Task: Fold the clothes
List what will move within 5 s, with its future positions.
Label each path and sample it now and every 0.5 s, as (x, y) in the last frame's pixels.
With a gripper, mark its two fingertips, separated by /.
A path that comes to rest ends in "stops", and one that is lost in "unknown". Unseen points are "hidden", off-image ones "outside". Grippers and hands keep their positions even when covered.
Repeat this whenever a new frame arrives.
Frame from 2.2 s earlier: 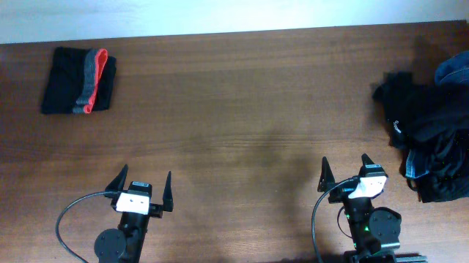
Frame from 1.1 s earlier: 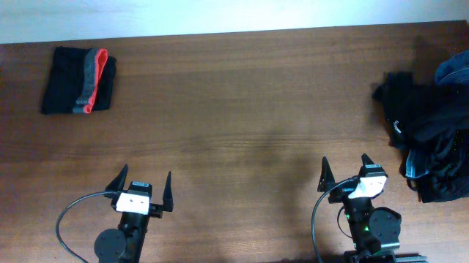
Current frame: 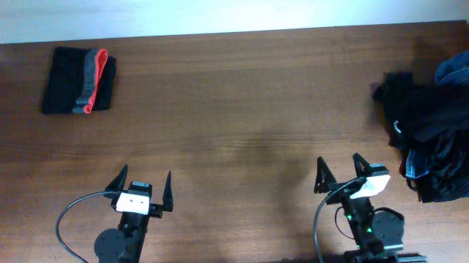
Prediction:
black garment with white logo: (438, 113) (438, 113) (438, 113) (438, 113) (438, 113) (438, 113) (438, 113) (438, 113) (438, 109) (397, 96) (335, 99)
robot's right gripper: (322, 157)/(357, 154) (365, 108)/(409, 118) (441, 90)/outside (457, 108)/outside (461, 102)/outside (445, 114)/(461, 132) (434, 115)/(449, 131) (440, 112)/(442, 115) (454, 98)/(454, 98) (443, 48)/(443, 48) (359, 44)/(360, 44)

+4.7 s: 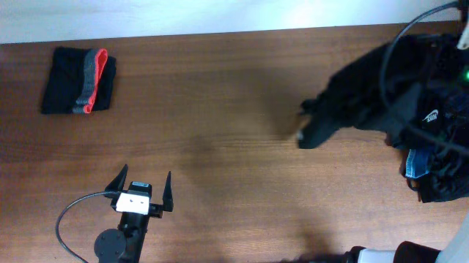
black garment with white logo: (370, 89) (312, 106) (279, 126) (272, 131) (257, 129) (234, 131) (234, 135) (226, 135) (215, 129) (212, 124) (209, 123)
robot's left gripper: (129, 166)/(168, 173) (129, 166)/(168, 173) (129, 166)/(168, 173) (145, 164)/(183, 179) (142, 144)/(183, 170) (196, 119)/(222, 145) (201, 104)/(226, 129) (209, 105)/(215, 111) (207, 99)/(209, 101) (199, 92)/(201, 94) (195, 89)/(197, 90)
robot's right gripper: (409, 40)/(410, 40) (326, 55)/(326, 55) (298, 90)/(298, 90) (309, 78)/(309, 78) (258, 80)/(258, 79) (241, 92)/(241, 92) (231, 105)/(231, 105) (228, 115)/(228, 114) (244, 115)/(244, 115) (249, 120)/(273, 92) (245, 120)/(268, 94)

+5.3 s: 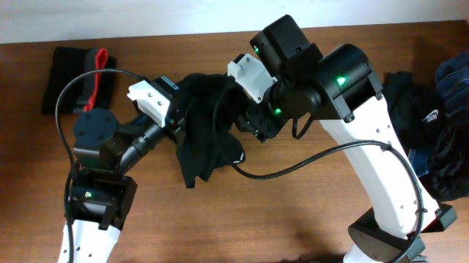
black garment with white logo: (207, 123) (204, 119) (203, 121) (203, 122) (208, 126) (217, 143) (233, 140) (251, 130) (261, 117) (270, 112) (289, 103)
robot's left gripper: (192, 87)/(194, 88) (189, 85)/(191, 86) (188, 85)/(190, 87) (187, 86)/(189, 88) (188, 91)/(190, 93) (174, 82)/(202, 102) (176, 80)/(213, 112) (226, 111)/(258, 145) (263, 132)/(300, 155) (271, 129)/(309, 149) (285, 161)/(330, 195)
robot's right gripper: (242, 126)/(261, 103) (240, 125)/(251, 111) (233, 125)/(245, 110) (235, 122)/(240, 116) (243, 114)/(243, 114) (249, 108)/(249, 108) (275, 75)/(275, 74) (276, 67)/(276, 67) (284, 51)/(284, 51) (278, 43)/(279, 43) (331, 16)/(332, 16)

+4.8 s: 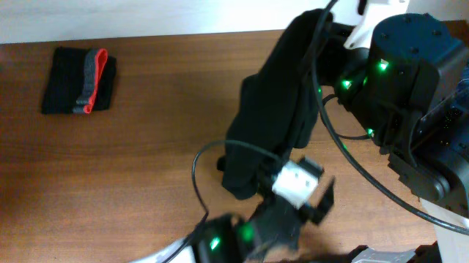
black garment with white logo: (277, 107) (308, 96) (317, 99) (315, 97) (309, 102) (305, 112) (302, 118) (302, 117) (298, 116) (292, 115) (286, 114)
robot's left gripper: (289, 150)/(330, 178) (267, 151)/(311, 176) (306, 143)/(352, 162) (289, 124)/(331, 135) (253, 108)/(289, 109) (234, 110)/(275, 108) (300, 151)/(340, 179) (273, 145)/(312, 163) (249, 140)/(294, 156) (187, 127)/(235, 136) (154, 131)/(207, 136)
robot's right gripper: (312, 22)/(312, 22) (344, 15)/(344, 15) (363, 18)/(364, 18) (347, 26)/(347, 26) (374, 40)/(374, 41) (364, 33)/(365, 33) (351, 29)/(351, 30) (352, 29)/(353, 29) outside (444, 5)/(444, 5) (279, 36)/(279, 36)

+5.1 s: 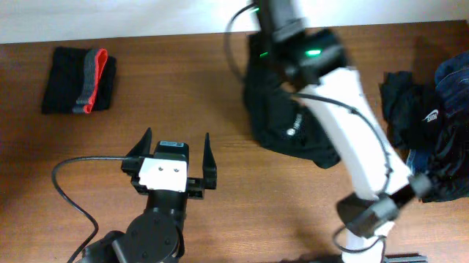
black garment with white logo: (285, 113) (271, 123) (249, 121) (255, 122) stops
robot's left gripper: (153, 131)/(206, 136) (137, 134)/(193, 134) (157, 135)/(206, 141) (196, 121)/(228, 131) (178, 114)/(207, 118) (184, 123)/(211, 127) (190, 125)/(216, 128) (194, 122)/(219, 126) (196, 124)/(221, 127) (204, 120)/(213, 122) (200, 117)/(200, 117)
robot's right gripper: (257, 49)/(257, 49) (171, 109)/(205, 90) (256, 74)/(297, 64) (309, 96)/(350, 96) (304, 122)/(342, 123) (299, 129)/(334, 131) (308, 125)/(341, 129) (305, 133)/(337, 136) (305, 135)/(337, 139) (305, 134)/(337, 138) (315, 132)/(326, 133)

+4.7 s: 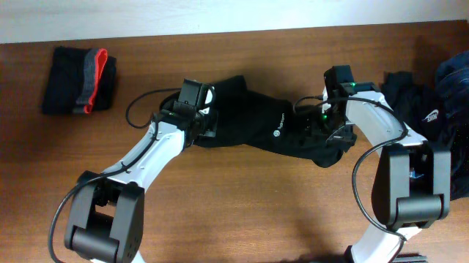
black garment with white logo: (256, 122) (256, 122) (253, 121) (241, 117) (239, 116) (242, 118) (242, 118) (241, 118) (241, 118) (242, 124) (242, 135)
robot's left gripper: (207, 119)/(207, 119) (192, 112)/(192, 112) (174, 97)/(174, 97) (150, 107)/(150, 107) (137, 104)/(148, 103) (142, 93)/(170, 90) (223, 104)/(253, 113) (234, 111)/(241, 114) (226, 120)/(226, 120) (200, 137)/(200, 137) (185, 186)/(208, 193)
robot's right gripper: (309, 134)/(333, 137) (317, 131)/(324, 132) (322, 125)/(324, 125) (321, 112)/(322, 112) (318, 110)/(325, 110) (313, 103)/(346, 103) (323, 119)/(356, 124) (325, 119)/(357, 125) (326, 125)/(357, 131) (325, 131)/(359, 137) (323, 130)/(356, 136)

